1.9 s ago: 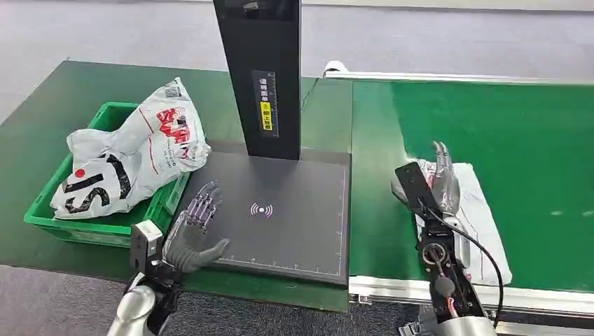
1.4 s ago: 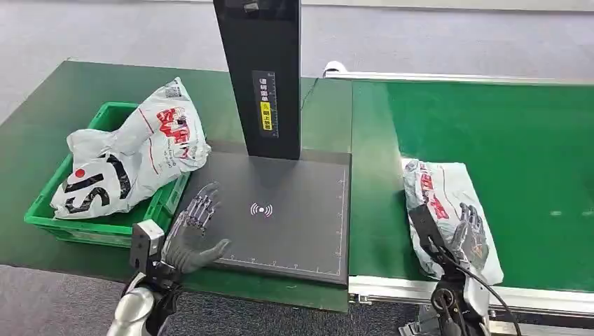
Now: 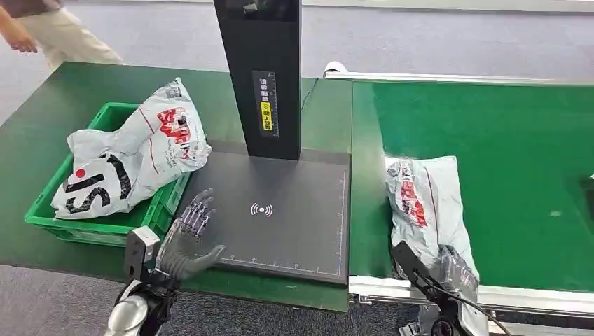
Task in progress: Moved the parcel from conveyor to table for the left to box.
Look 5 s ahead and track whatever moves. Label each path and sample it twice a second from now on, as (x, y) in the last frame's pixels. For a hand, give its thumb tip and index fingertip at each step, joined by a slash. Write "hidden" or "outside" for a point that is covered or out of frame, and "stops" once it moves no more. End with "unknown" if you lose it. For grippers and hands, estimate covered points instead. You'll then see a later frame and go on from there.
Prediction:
white parcel bag with red print: (431, 221) (418, 219) (422, 213) (438, 179) (411, 158) (341, 167) (304, 189) (267, 212) (254, 224) (257, 227) (262, 230)
white parcel bag with red print: (593, 177) (592, 197) (590, 202) (588, 207) (585, 212) (583, 216) (581, 219) (578, 222) (576, 225) (572, 227) (569, 228)
left robot hand: (224, 247)/(212, 190) (222, 251)/(210, 192) (217, 250)/(206, 192) (217, 244)/(204, 187) (217, 239)/(204, 181) (217, 234)/(204, 176) (213, 230)/(200, 174) (209, 227)/(195, 172) (207, 226)/(191, 173) (212, 228)/(195, 175) (221, 232)/(203, 177)
right robot hand: (411, 260)/(444, 247) (408, 256)/(431, 249) (416, 251)/(435, 238) (440, 234)/(465, 220) (432, 221)/(456, 201) (383, 222)/(397, 194) (344, 237)/(350, 208) (306, 251)/(304, 222) (294, 262)/(286, 208) (301, 258)/(301, 189) (308, 247)/(326, 178)

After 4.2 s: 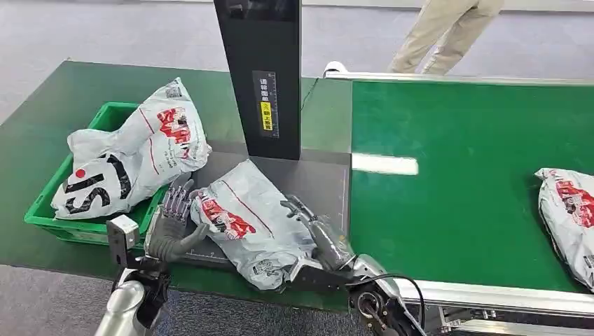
white parcel bag with red print: (254, 226) (259, 228) (264, 231) (266, 232) (265, 232) (264, 232) (264, 233) (264, 232) (262, 233) (254, 233) (242, 222)
white parcel bag with red print: (575, 226) (571, 228) (567, 229) (563, 229) (557, 229) (552, 230) (545, 230) (539, 230) (533, 230) (527, 230) (521, 230)
left robot hand: (206, 226)/(190, 174) (215, 230)/(198, 176) (225, 234)/(206, 178) (238, 247)/(224, 185) (259, 265)/(257, 195) (273, 266)/(278, 201) (272, 263)/(284, 213) (271, 253)/(283, 226) (270, 249)/(274, 231) (267, 249)/(268, 228) (259, 243)/(263, 221)
right robot hand: (297, 265)/(287, 196) (304, 253)/(311, 184) (311, 242)/(335, 173) (316, 236)/(350, 166) (318, 234)/(352, 165) (323, 232)/(358, 164) (328, 233)/(362, 165) stops

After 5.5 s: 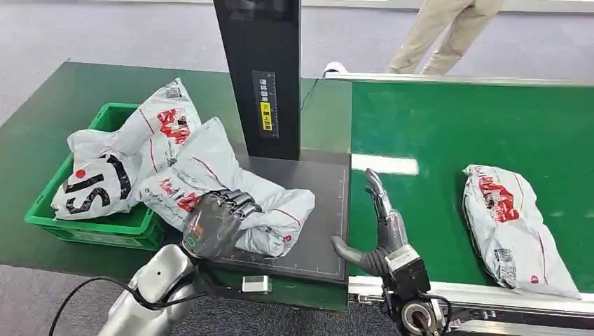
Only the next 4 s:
white parcel bag with red print: (224, 193) (162, 149) (65, 132) (76, 162) (93, 169) (99, 171) (101, 173) (95, 177) (94, 177)
white parcel bag with red print: (513, 230) (506, 230) (498, 229) (493, 229) (486, 230) (480, 232) (474, 231) (466, 229) (459, 227)
left robot hand: (247, 229)/(258, 206) (204, 176)/(210, 152) (86, 123)/(68, 108) (107, 148)/(93, 134) (129, 158)/(120, 143) (139, 161)/(133, 145) (146, 159)/(134, 136) (149, 151)/(103, 106) (145, 155)/(79, 106)
right robot hand: (333, 239)/(368, 170) (347, 248)/(388, 182) (352, 249)/(396, 184) (351, 246)/(396, 182) (351, 241)/(395, 176) (351, 239)/(393, 174) (351, 239)/(393, 176) (348, 238)/(391, 175) (341, 234)/(383, 168)

